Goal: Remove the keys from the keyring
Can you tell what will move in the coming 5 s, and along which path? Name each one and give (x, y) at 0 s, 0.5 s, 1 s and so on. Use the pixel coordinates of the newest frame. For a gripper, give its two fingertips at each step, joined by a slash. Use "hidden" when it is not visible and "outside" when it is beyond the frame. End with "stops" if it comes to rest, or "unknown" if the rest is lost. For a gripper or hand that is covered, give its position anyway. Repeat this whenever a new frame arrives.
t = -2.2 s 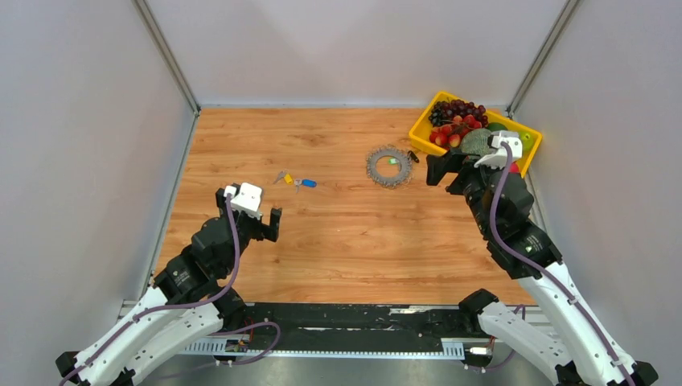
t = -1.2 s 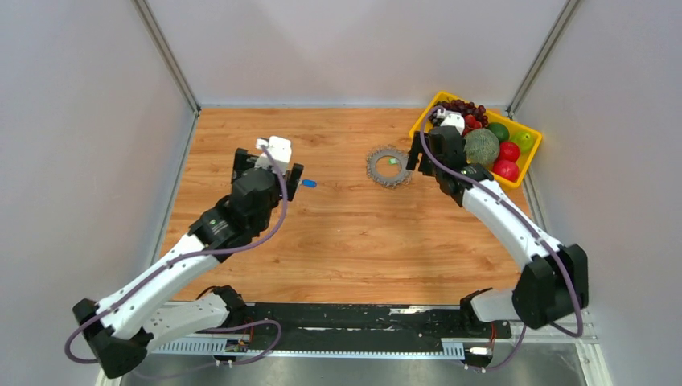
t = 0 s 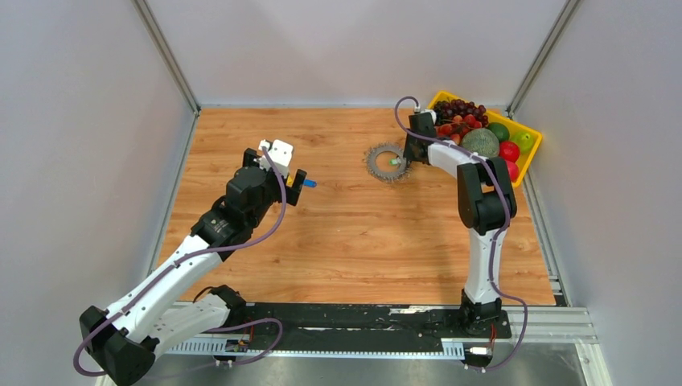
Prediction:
large metal keyring disc: (387, 162) (363, 171) (345, 188) (342, 206) (335, 207) (329, 203) (323, 195) (314, 180) (316, 177) (330, 195) (342, 210)
key with green tag: (396, 161) hidden hidden hidden (342, 197) hidden hidden (321, 166) (324, 163) (332, 182) (337, 197)
key with black tag: hidden hidden (363, 157) (358, 172) (351, 172) (348, 173) (342, 169) (325, 150) (329, 145) (341, 168) (347, 192)
robot's left gripper: (266, 164)/(298, 177) (287, 168)/(315, 187) (292, 170)/(318, 193) (304, 174)/(325, 195) (321, 189)/(323, 192) (319, 189)/(319, 189) (307, 181)/(307, 181) (289, 167)/(289, 167) (292, 168)/(292, 168) (274, 159)/(300, 175) (257, 159)/(288, 170)
robot's right gripper: (412, 155)/(412, 155) (382, 145)/(382, 145) (367, 166)/(367, 165) (360, 179)/(360, 179) (353, 183)/(353, 183) (350, 211)/(365, 190) (347, 228)/(354, 210) (327, 220)/(330, 203) (315, 191)/(315, 190) (330, 196)/(331, 195) (355, 229)/(356, 228)

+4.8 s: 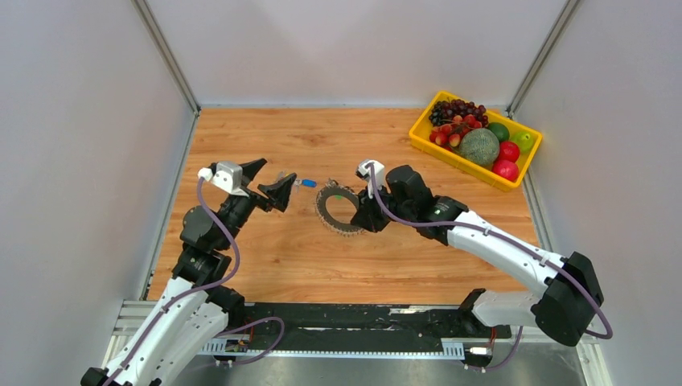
large metal keyring disc: (341, 209) (345, 200) (347, 170) (344, 185) (332, 213) (322, 224) (321, 225) (320, 228) (321, 228) (315, 211) (323, 224)
key with green tag: (338, 196) (340, 186) (351, 155) (344, 168) (324, 194) (321, 207) (315, 204) (306, 197) (303, 197) (306, 201) (312, 209)
key with black tag: (347, 189) (349, 186) (356, 158) (347, 168) (329, 194) (320, 208) (327, 206) (325, 208) hidden hidden hidden
robot's left gripper: (264, 159)/(294, 172) (258, 161)/(290, 173) (277, 168)/(304, 188) (294, 174)/(316, 203) (301, 176)/(320, 209) (308, 186)/(319, 211) (309, 188)/(319, 211) (311, 196)/(311, 196) (308, 195)/(308, 195) (310, 198)/(310, 198) (317, 209)/(317, 209)
robot's right gripper: (352, 221)/(353, 220) (359, 207)/(360, 206) (350, 184)/(350, 185) (356, 197)/(356, 198) (341, 231)/(341, 232) (335, 238)/(336, 238) (334, 240)/(334, 241) (332, 242)/(333, 243) (342, 241)/(345, 244) (353, 213)/(367, 207) (353, 220)/(358, 191)

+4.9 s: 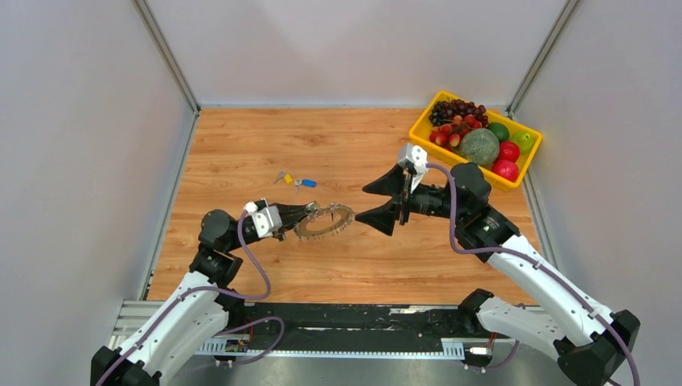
large metal keyring disc: (324, 221) (320, 244) (321, 241) (325, 245) (328, 237) (323, 236) (318, 236) (315, 232) (323, 232) (336, 240) (341, 239)
key with green tag: (311, 207) (315, 220) (315, 224) (314, 222) (314, 217) (315, 217) (311, 215) (303, 207) (308, 204) (319, 207) (323, 211)
robot's left gripper: (316, 207)/(316, 207) (322, 218)/(322, 218) (322, 222)/(322, 222) (313, 195)/(322, 221) (318, 211)/(319, 213) (317, 212)/(317, 212) (323, 225)/(323, 225) (312, 212)/(312, 212) (318, 210)/(318, 210) (331, 215)/(331, 215) (335, 219)/(335, 219)
robot's right gripper: (355, 216)/(362, 190) (333, 242)/(330, 211) (324, 229)/(324, 228) (329, 232)/(329, 231) (333, 224)/(333, 223) (335, 241)/(337, 219) (339, 236)/(342, 211) (332, 244)/(333, 224) (333, 250)/(332, 230) (335, 222)/(337, 212) (341, 222)/(344, 214)

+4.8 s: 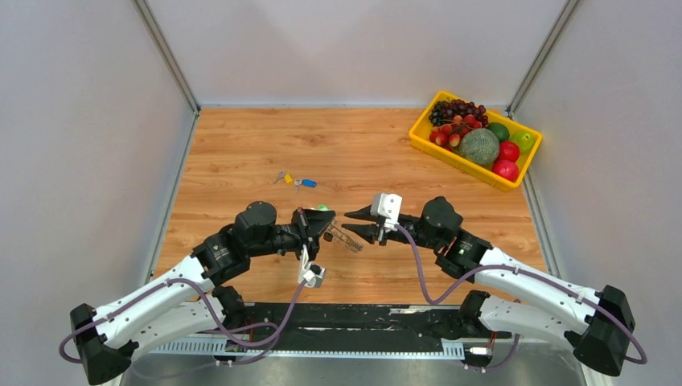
large metal keyring disc: (343, 237) (337, 242) (334, 246) (333, 243) (331, 242) (338, 248) stops
key with black tag: (328, 237) hidden hidden hidden hidden hidden hidden hidden hidden (344, 234) (343, 235)
robot's right gripper: (342, 224)/(344, 215) (346, 224)/(349, 216) (343, 236)/(345, 227) (337, 236)/(339, 222) (335, 237)/(335, 228) (334, 242)/(334, 233) (332, 237)/(332, 232) (331, 232)/(331, 232) (333, 232)/(333, 232) (338, 242)/(341, 219) (336, 237)/(336, 236)

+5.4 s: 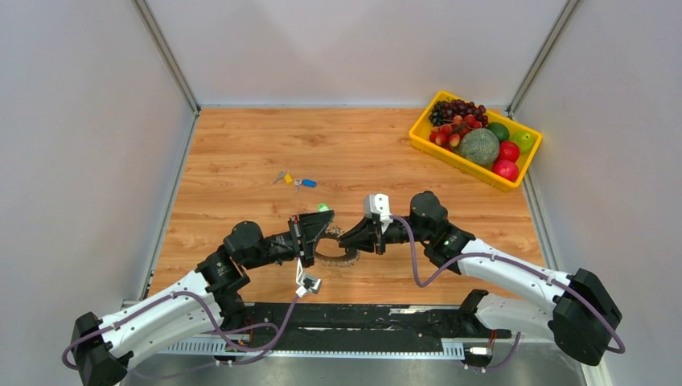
key with green tag: (323, 209) (326, 209) (333, 212) (335, 213) (336, 216) stops
key with black tag: (341, 238) (342, 238) (343, 239) (342, 241) (338, 241) (332, 243) (330, 249) (330, 251) (329, 249) stops
robot's right gripper: (339, 241)/(339, 240) (342, 243)/(342, 242) (342, 244)/(342, 243) (343, 245)/(343, 244) (343, 248)/(342, 234) (337, 237)/(336, 228) (335, 238)/(335, 228) (335, 236)/(335, 225) (334, 235)/(334, 224) (332, 240)/(331, 230) (332, 241)/(332, 237)

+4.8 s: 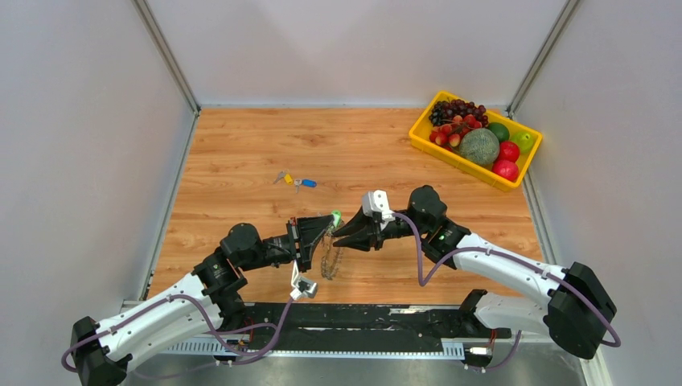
robot's right gripper: (332, 243)/(331, 236) (331, 239)/(331, 238) (330, 238)/(330, 238) (328, 235)/(328, 235) (332, 233)/(332, 226) (337, 233)/(338, 224) (329, 241)/(329, 230) (329, 242)/(330, 230) (321, 245)/(320, 233) (320, 243)/(320, 242) (327, 239)/(327, 239)

